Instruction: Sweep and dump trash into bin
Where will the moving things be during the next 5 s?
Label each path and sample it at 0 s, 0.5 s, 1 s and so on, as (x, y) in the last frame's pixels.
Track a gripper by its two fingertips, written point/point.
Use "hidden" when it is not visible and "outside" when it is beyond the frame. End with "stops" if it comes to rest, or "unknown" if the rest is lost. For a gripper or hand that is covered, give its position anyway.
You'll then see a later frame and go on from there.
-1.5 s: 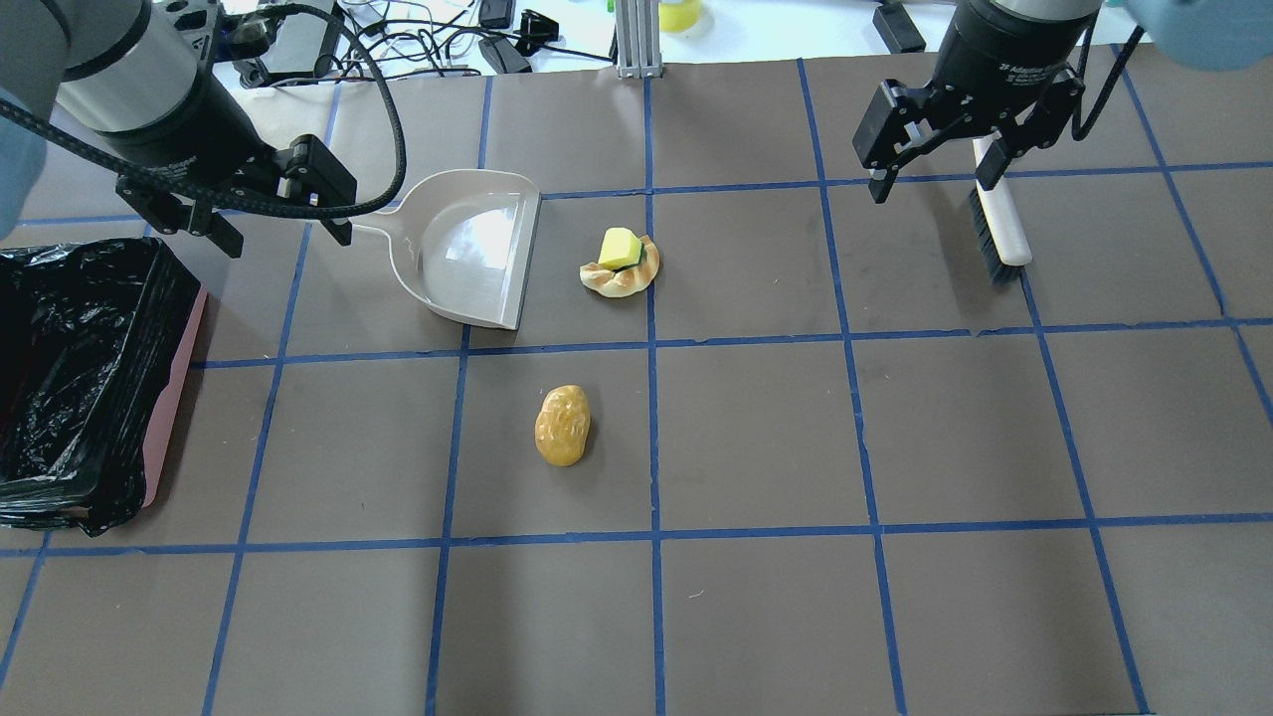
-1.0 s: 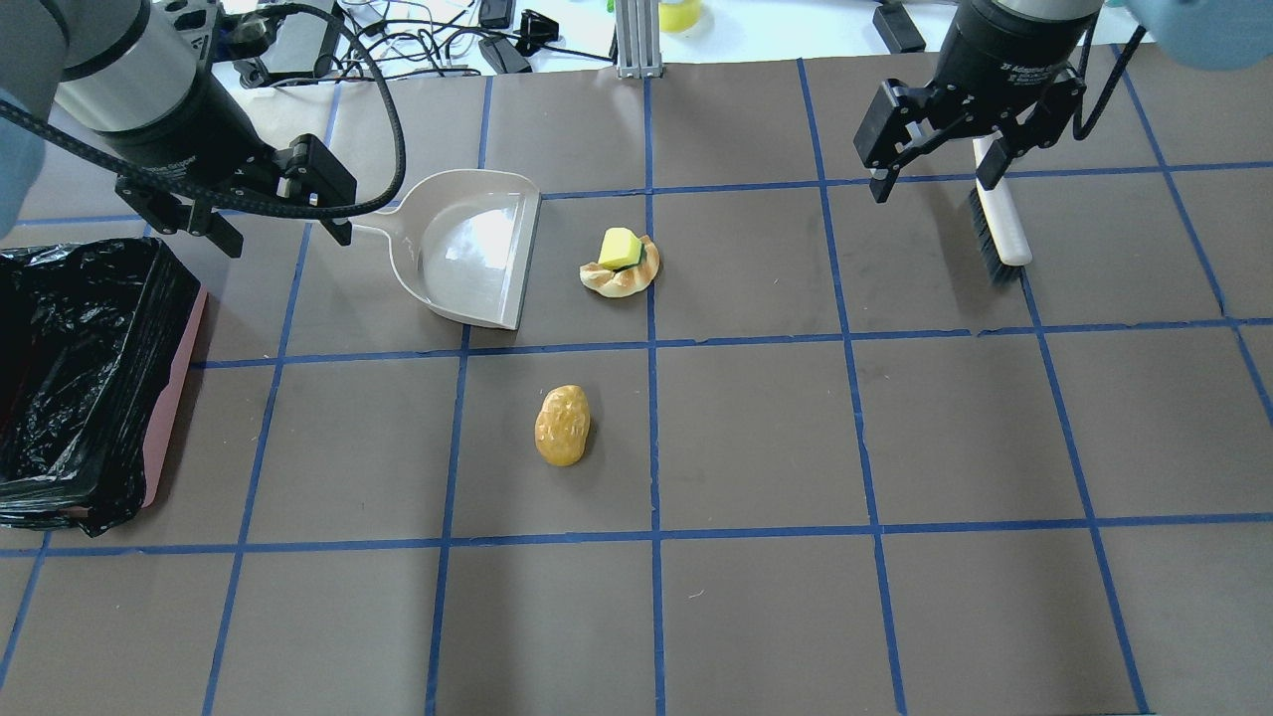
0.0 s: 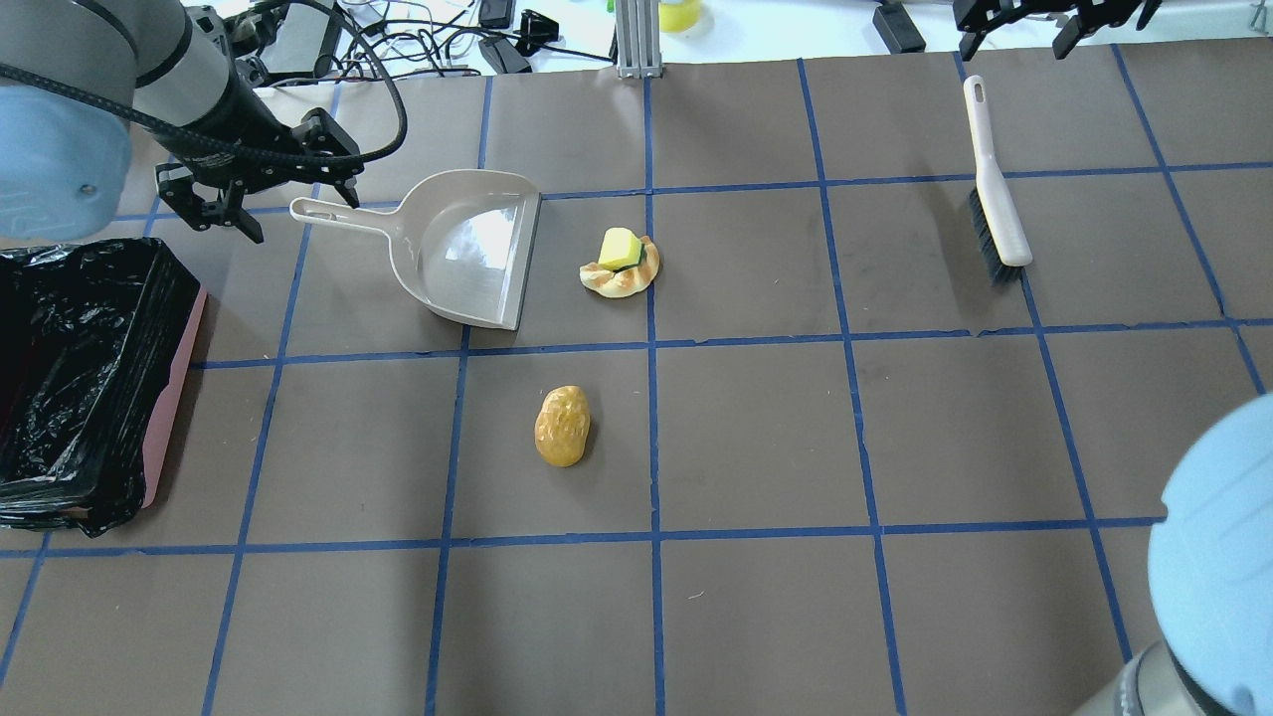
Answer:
white hand brush with black bristles: (994, 191) (994, 191) (994, 191) (994, 191) (994, 191) (994, 191) (994, 191) (985, 190) (963, 175) (876, 169) (791, 181)
robot's left gripper: (265, 236)/(352, 204) (284, 281)/(345, 219) (301, 270)/(333, 203) (329, 232)/(347, 169) (350, 233)/(364, 174) (342, 244)/(356, 188) (343, 245)/(353, 199) (362, 228)/(366, 207) (339, 214)/(345, 193) (336, 206)/(344, 185) (351, 220)/(358, 199)
robot's right gripper: (968, 54)/(1055, 52) (978, 69)/(1050, 69) (966, 110)/(1028, 111) (957, 114)/(1012, 117) (956, 113)/(1002, 116) (955, 112)/(995, 114) (956, 114)/(992, 115) (964, 116)/(982, 117) (941, 97)/(959, 98) (852, 83)/(871, 85) (778, 96)/(797, 98)

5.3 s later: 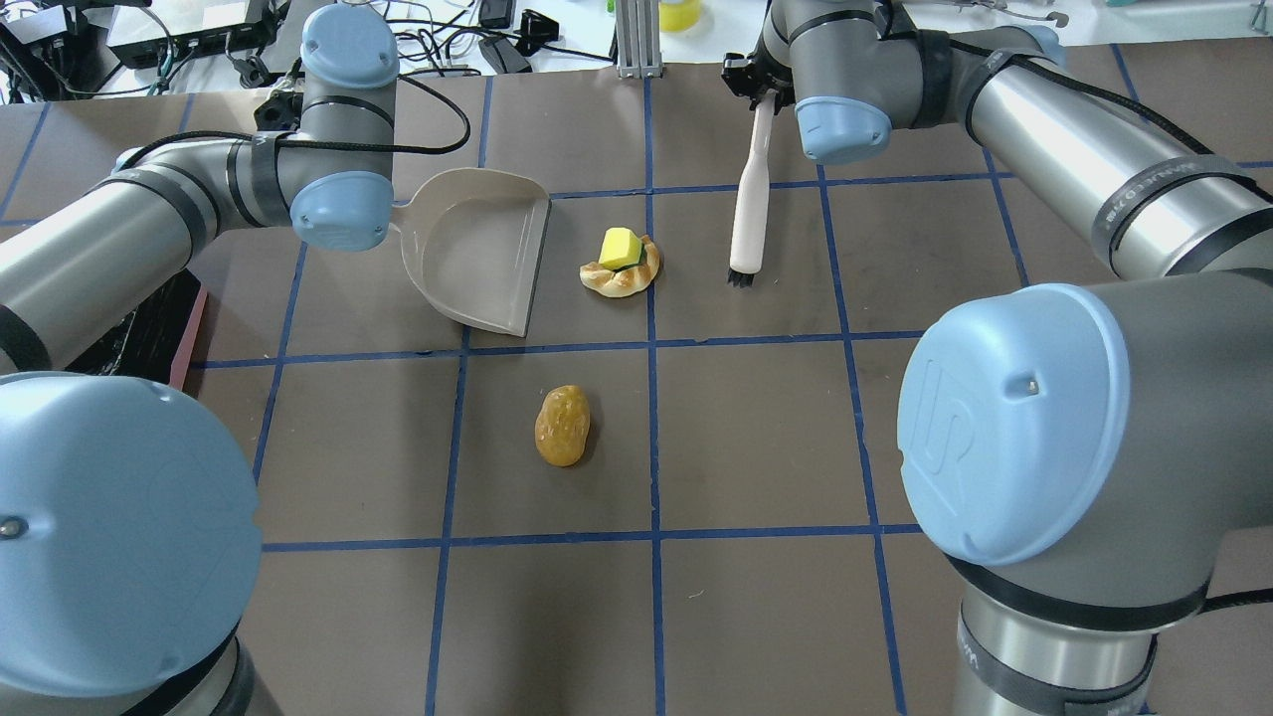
beige dustpan: (463, 247) (465, 245) (465, 245) (465, 245) (465, 245) (465, 245) (465, 245) (466, 245) (469, 247) (454, 272) (439, 306)
white hand brush with black bristles: (752, 191) (705, 214) (689, 230) (660, 227) (615, 225) (570, 223) (529, 222) (550, 231) (639, 240) (697, 324) (729, 399)
yellow sponge piece: (621, 247) (621, 247) (620, 247) (607, 249) (564, 240) (520, 232) (481, 226) (480, 227) (483, 227) (467, 251) (452, 284)
curved croissant: (621, 273) (621, 273) (620, 273) (605, 274) (562, 267) (516, 259) (475, 253) (478, 253) (483, 253) (468, 278) (453, 312)
robot's left gripper: (353, 226)/(358, 205) (356, 232)/(361, 211) (357, 234)/(362, 213) (357, 233)/(361, 212) (357, 234)/(361, 213) (358, 235)/(362, 214) (358, 235)/(362, 214) (358, 235)/(363, 214) (362, 234)/(366, 214) (361, 252)/(366, 230) (319, 294)/(325, 271)
robot's right gripper: (756, 105)/(774, 109) (720, 133)/(738, 139) (696, 153)/(714, 157) (671, 149)/(689, 153) (644, 147)/(660, 154) (604, 138)/(620, 147) (571, 144)/(587, 154) (582, 150)/(599, 158) (660, 160)/(679, 166) (730, 225)/(752, 230) (747, 289)/(770, 295)

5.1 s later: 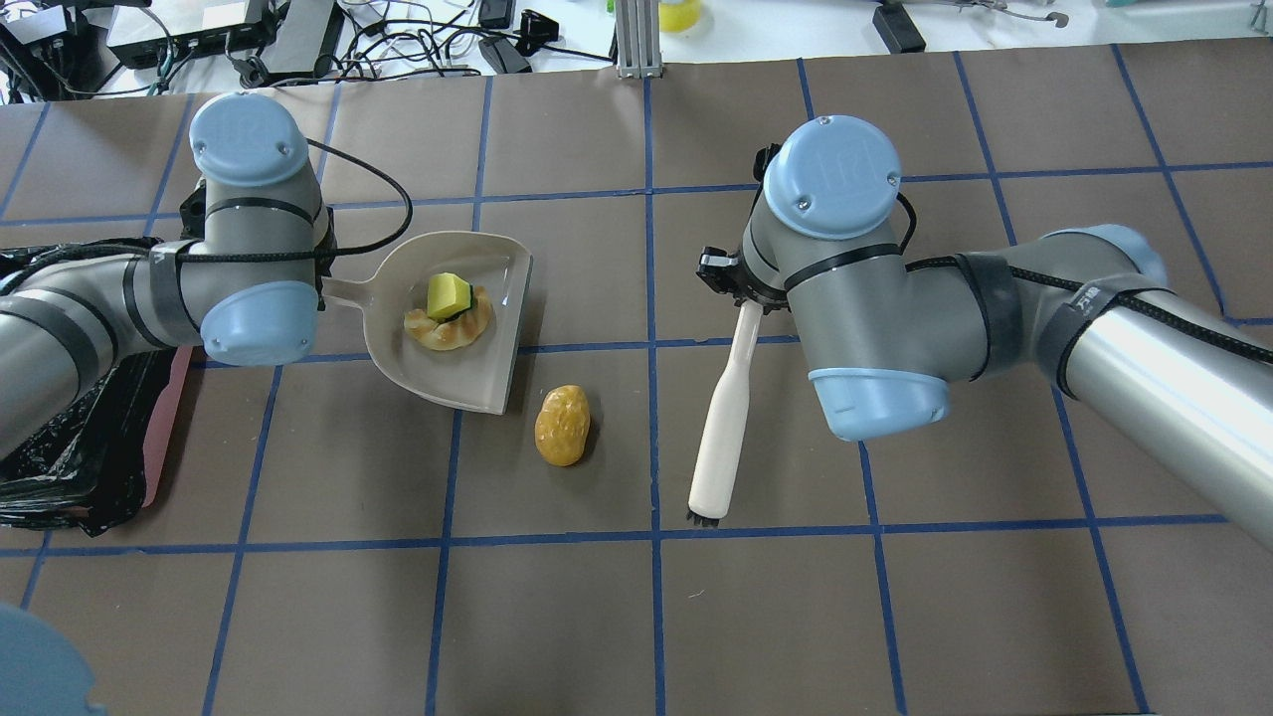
beige dustpan: (436, 318) (426, 369) (420, 386) (430, 386) (438, 386) stops
white hand brush with black bristles: (724, 412) (697, 414) (655, 407) (636, 401) (615, 395) (572, 386) (526, 379) (517, 379) (530, 383) (543, 387) (567, 374)
yellow sponge piece: (449, 296) (437, 345) (434, 362) (443, 364) (452, 366) (452, 366) (437, 361) stops
curved croissant: (449, 324) (437, 373) (432, 392) (443, 393) (452, 394) (452, 394) (438, 391) stops
golden potato: (563, 426) (563, 426) (563, 426) (563, 426) (561, 425) (525, 413) (485, 401) (474, 400) (477, 402) stops
robot's left gripper: (316, 307)/(322, 284) (301, 360)/(308, 336) (297, 379)/(303, 354) (314, 387)/(318, 362) (318, 390)/(322, 365) stops
robot's right gripper: (741, 299)/(764, 305) (712, 302)/(734, 306) (674, 299)/(694, 305) (656, 307)/(677, 313) (636, 296)/(656, 302) (599, 294)/(618, 300) (561, 274)/(579, 282) (539, 289)/(557, 298) (546, 286)/(565, 293) (567, 295)/(587, 300) (574, 288)/(593, 292)

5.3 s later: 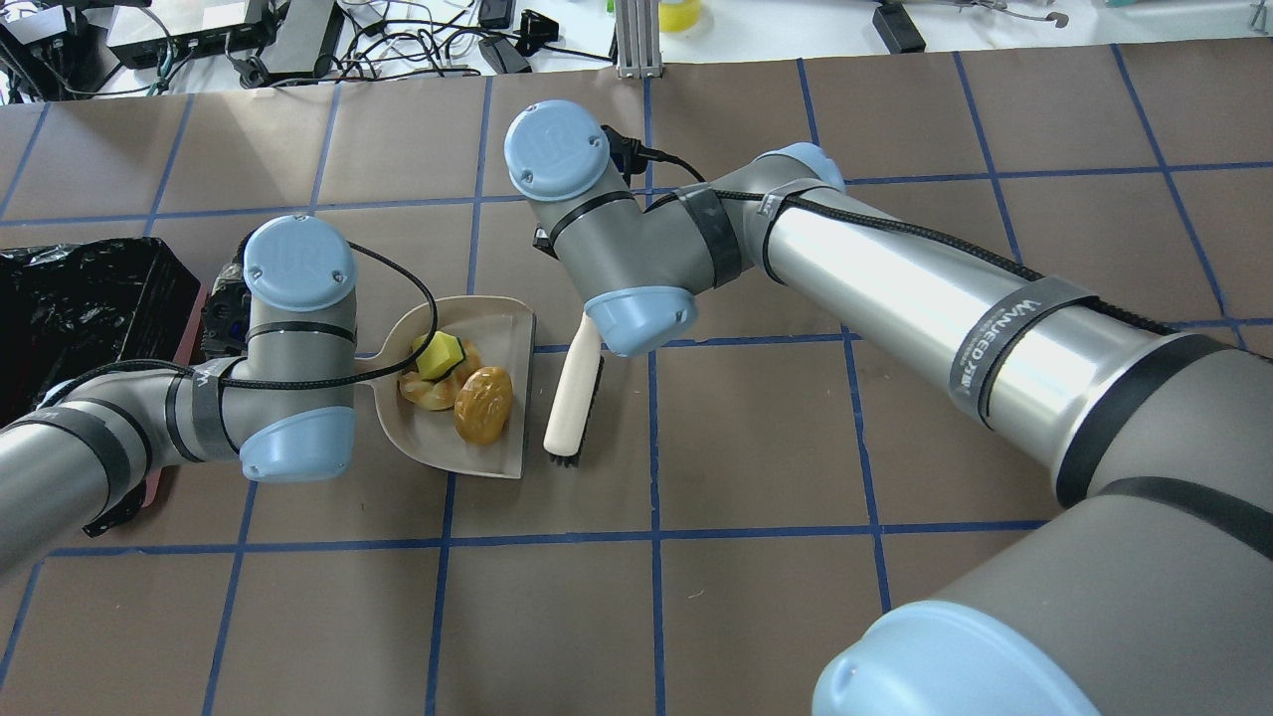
beige dustpan: (442, 384) (451, 370) (425, 304) (373, 233) (246, 197) (119, 238) (31, 298) (4, 330) (4, 318) (4, 307) (4, 293)
white hand brush with black bristles: (581, 366) (703, 292) (842, 248) (962, 210) (995, 182) (995, 177) (991, 186) stops
yellow sponge piece: (438, 356) (447, 340) (420, 276) (367, 208) (242, 174) (114, 209) (44, 239) hidden hidden hidden hidden
curved croissant: (440, 384) (449, 370) (425, 306) (378, 237) (260, 199) (131, 235) (37, 285) (4, 312) hidden hidden hidden
golden potato: (483, 404) (492, 389) (465, 326) (403, 265) (252, 251) (112, 293) (34, 326) hidden hidden hidden hidden
robot's left gripper: (324, 386)/(328, 361) (331, 373)/(336, 349) (327, 335)/(331, 311) (254, 257)/(256, 232) (129, 226)/(131, 199) outside outside outside outside outside outside
robot's right gripper: (600, 267)/(620, 271) (702, 202)/(724, 205) (839, 153)/(861, 153) (941, 124)/(962, 123) (975, 94)/(995, 95) (970, 101)/(988, 101) (966, 110)/(984, 111) (963, 117)/(981, 117) (959, 122)/(983, 123) (950, 117)/(1007, 116) (945, 102)/(1013, 102)

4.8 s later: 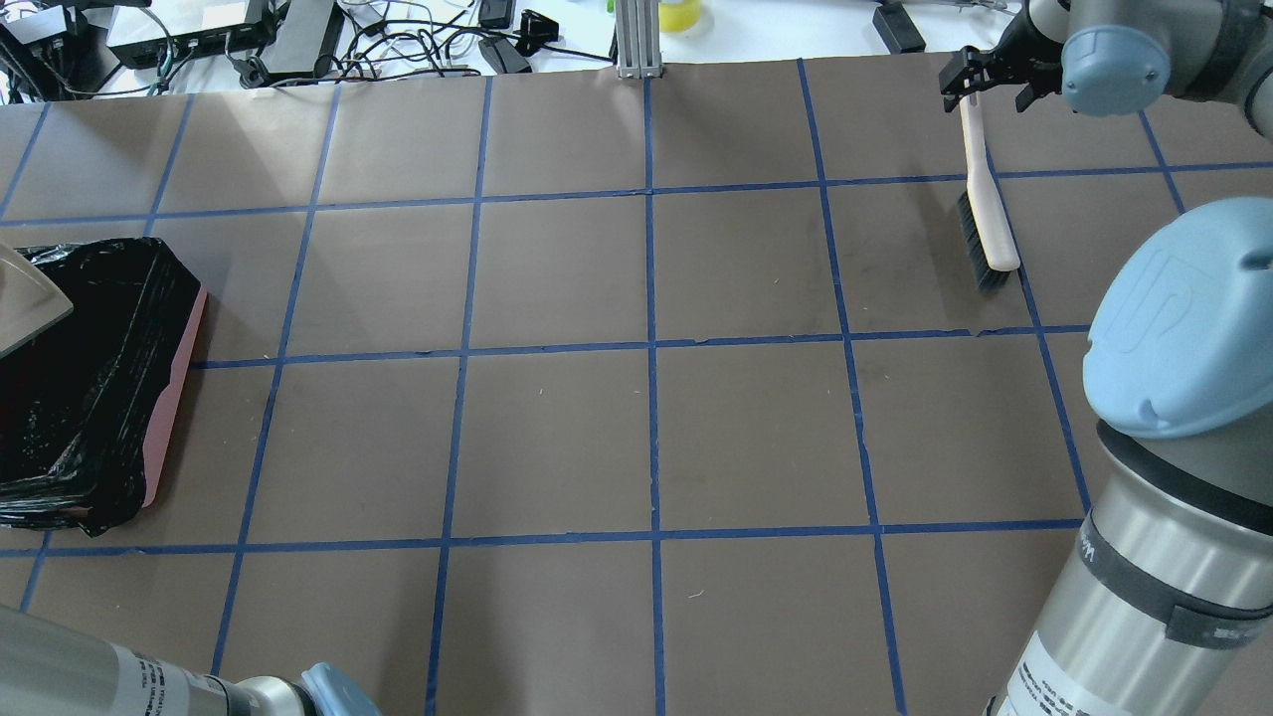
beige dustpan: (4, 298) (4, 284) (4, 279) (4, 267) (14, 229) (109, 222) (279, 217) (373, 227) (420, 229) (428, 231) (436, 239)
yellow sponge piece: hidden (56, 338) (105, 359) (115, 364) (115, 364) (115, 364) (115, 364) (115, 364) (115, 364) hidden hidden
curved croissant: hidden (44, 370) (83, 396) (92, 402) (92, 402) (92, 402) (92, 402) (92, 402) hidden hidden hidden
robot's left gripper: outside outside outside outside outside outside (164, 174)/(176, 151) (256, 218)/(264, 196) (320, 234)/(324, 213) (331, 242)/(332, 221) (330, 248)/(332, 228)
robot's right gripper: (950, 105)/(1017, 106) (921, 94)/(993, 94) (875, 98)/(959, 102) (898, 133)/(1000, 134) (913, 164)/(1021, 163) (911, 173)/(1018, 172) (909, 182)/(1014, 180) stops

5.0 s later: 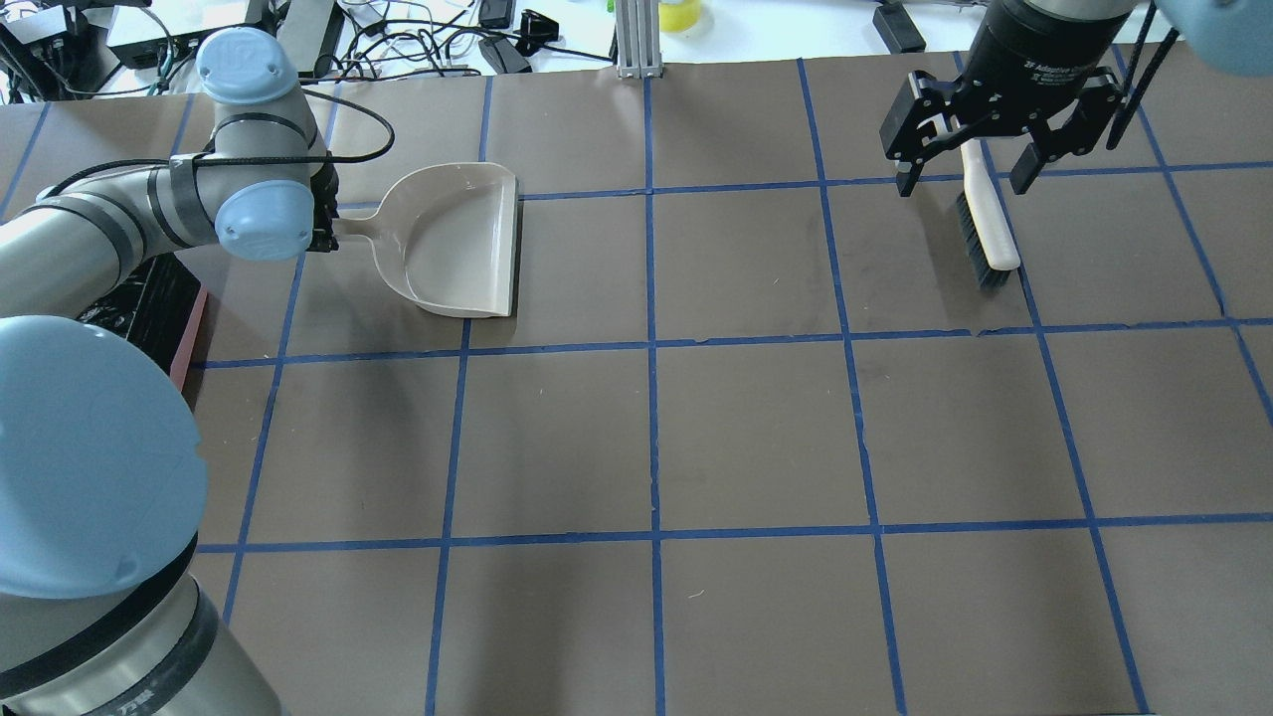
robot's left gripper: (330, 248)/(332, 227) (336, 252)/(339, 231) (337, 256)/(344, 221) (318, 233)/(335, 181) (284, 185)/(334, 129) (277, 171)/(346, 131) (324, 189)/(394, 152) (284, 213)/(366, 195) (240, 217)/(336, 208) (259, 238)/(356, 227) (275, 249)/(372, 245)

